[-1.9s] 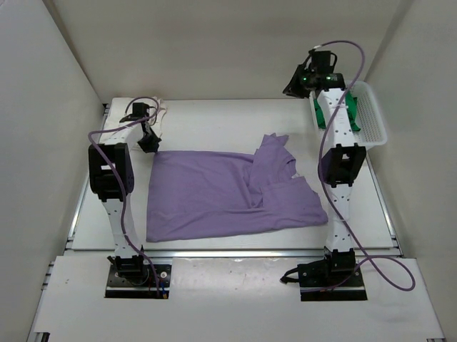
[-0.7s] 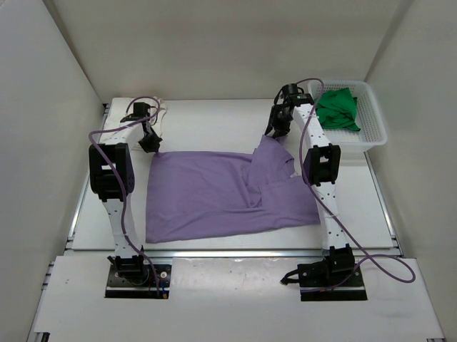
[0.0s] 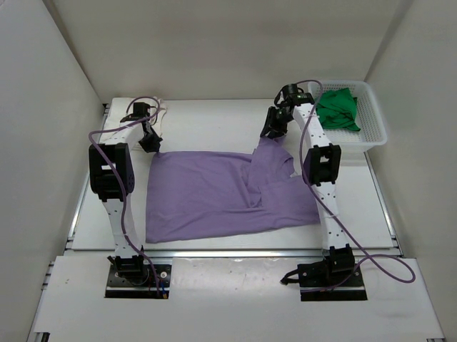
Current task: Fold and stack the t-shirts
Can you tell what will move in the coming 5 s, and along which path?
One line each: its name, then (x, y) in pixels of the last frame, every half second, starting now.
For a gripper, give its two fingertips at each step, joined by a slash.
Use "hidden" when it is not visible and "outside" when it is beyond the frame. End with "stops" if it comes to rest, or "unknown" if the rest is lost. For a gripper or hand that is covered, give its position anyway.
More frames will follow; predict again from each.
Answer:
purple t-shirt: (230, 191) (231, 187) (231, 182) stops
robot's left gripper: (157, 150)/(157, 150) (155, 148)/(155, 148) (153, 144)/(153, 144) (156, 145)/(156, 145) (157, 145)/(157, 145) (158, 147)/(158, 147) (151, 152)/(151, 152) (159, 145)/(159, 145) (162, 142)/(162, 142) (165, 144)/(165, 144) (167, 143)/(167, 143)
robot's right gripper: (262, 136)/(265, 138) (282, 119)/(282, 119) (278, 140)/(283, 141) (306, 163)/(317, 167) (320, 192)/(326, 199) (320, 191)/(321, 193) (326, 198)/(330, 204) (293, 127)/(297, 129) (293, 125)/(300, 127) (297, 132)/(303, 135) (295, 133)/(301, 136)

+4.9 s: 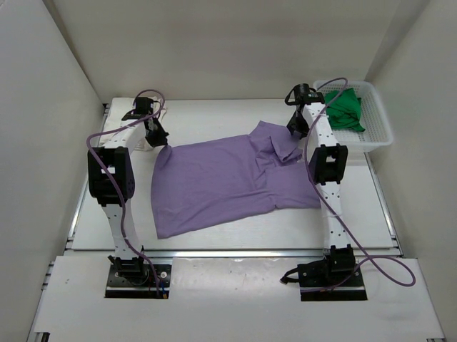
purple t-shirt: (233, 180) (233, 180) (232, 179) (232, 178) (231, 179) (232, 184) (234, 189) (235, 193) stops
robot's left gripper: (167, 143)/(167, 143) (167, 143)/(167, 143) (167, 146)/(167, 146) (162, 137)/(162, 137) (149, 143)/(149, 143) (152, 146)/(152, 146) (151, 169)/(151, 169) (151, 192)/(151, 192) (149, 200)/(149, 200) (146, 201)/(155, 196) (176, 190)/(179, 189)
robot's right gripper: (295, 134)/(301, 137) (295, 133)/(301, 136) (299, 133)/(299, 133) (295, 113)/(295, 113) (301, 133)/(301, 133) (308, 134)/(308, 134) (321, 149)/(321, 149) (323, 165)/(323, 165) (327, 176)/(327, 176) (325, 186)/(329, 188) (291, 164)/(292, 164)

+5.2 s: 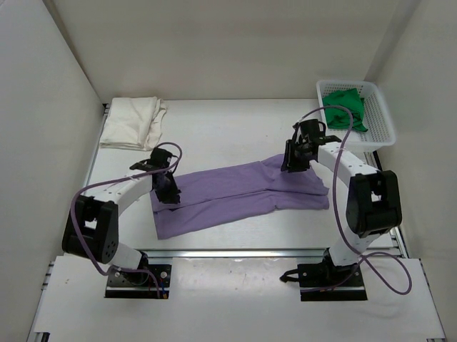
robot's left gripper: (177, 202)/(179, 201) (175, 208)/(178, 207) (174, 208)/(176, 206) (174, 206)/(176, 205) (177, 199)/(180, 198) (157, 222)/(169, 217) (152, 243)/(167, 233) (165, 236)/(166, 235) (155, 227)/(156, 226) (142, 232)/(156, 222) (155, 188)/(161, 185)
robot's right gripper: (282, 169)/(287, 170) (281, 171)/(286, 171) (282, 180)/(282, 180) (280, 203)/(283, 203) (291, 184)/(291, 184) (312, 183)/(314, 184) (325, 191)/(330, 195) (322, 201)/(326, 206) (325, 201)/(325, 201) (321, 208)/(324, 213) (320, 175)/(320, 175)

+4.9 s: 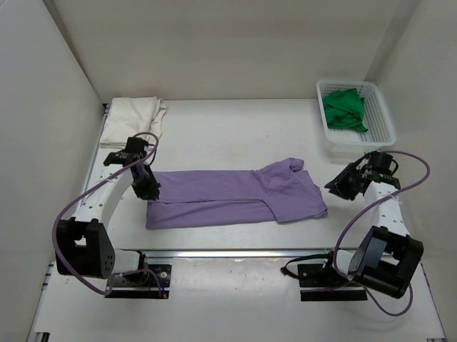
purple t-shirt: (236, 196) (236, 196) (236, 196) (236, 196) (237, 189) (237, 187) (231, 189) (223, 194) stops
robot's left gripper: (155, 199)/(158, 198) (153, 184)/(165, 174) (153, 185)/(165, 177) (149, 186)/(160, 178) (144, 187)/(155, 181) (178, 185)/(190, 180) (165, 200)/(176, 193) (174, 175)/(181, 172) (217, 179)/(224, 177) (213, 191)/(220, 188) (206, 191)/(212, 189)
robot's right gripper: (326, 187)/(328, 189) (304, 167)/(308, 169) (301, 161)/(305, 163) (299, 161)/(299, 161) (304, 140)/(307, 142) (304, 159)/(308, 161) (307, 190)/(309, 192) (303, 195)/(306, 197) (293, 175)/(295, 177) (290, 174)/(293, 176) (293, 169)/(293, 169)

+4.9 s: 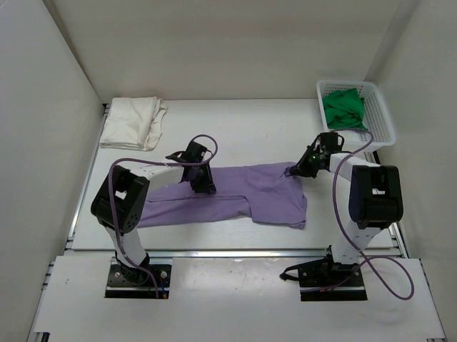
purple t-shirt: (221, 194) (217, 195) (213, 196) (213, 196) (211, 195) (211, 195) (211, 196) (211, 196) (212, 190) (213, 184) (214, 178)
robot's left gripper: (208, 191)/(215, 189) (201, 192)/(208, 190) (196, 195)/(204, 193) (192, 197)/(200, 195) (187, 195)/(197, 193) (176, 221)/(186, 218) (174, 220)/(185, 218) (173, 220)/(184, 218) (172, 212)/(184, 210) (172, 193)/(172, 193) (187, 190)/(188, 190)
robot's right gripper: (292, 171)/(292, 171) (298, 168)/(299, 168) (292, 170)/(294, 171) (278, 182)/(278, 182) (280, 189)/(285, 191) (281, 201)/(285, 203) (293, 197)/(298, 199) (289, 208)/(293, 210) (303, 181)/(303, 181) (295, 182)/(295, 182) (272, 167)/(272, 167)

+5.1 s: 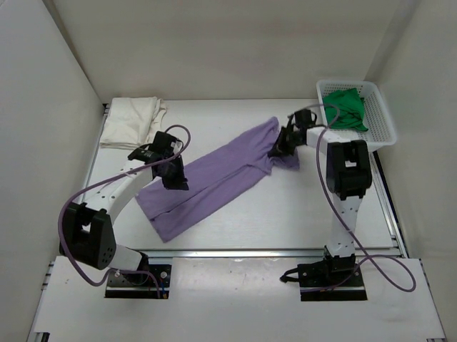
purple t-shirt: (214, 177) (213, 170) (213, 167) (215, 168) (227, 169) (238, 172) (238, 172) (238, 172) (237, 175) (238, 170) (241, 162)
robot's left gripper: (187, 188)/(188, 188) (179, 178)/(191, 175) (182, 175)/(185, 174) (179, 176)/(184, 175) (187, 186)/(195, 185) (182, 227)/(194, 226) (185, 239)/(197, 235) (191, 235)/(200, 232) (194, 237)/(194, 237) (195, 232)/(195, 232) (208, 177)/(208, 177)
robot's right gripper: (268, 154)/(268, 154) (260, 142)/(269, 143) (217, 221)/(225, 221) (190, 218)/(191, 218) (242, 217)/(242, 217) (262, 227)/(269, 230) (259, 239)/(264, 242) (258, 239)/(260, 241) (259, 248)/(259, 248) (264, 239)/(264, 239) (270, 181)/(270, 181)

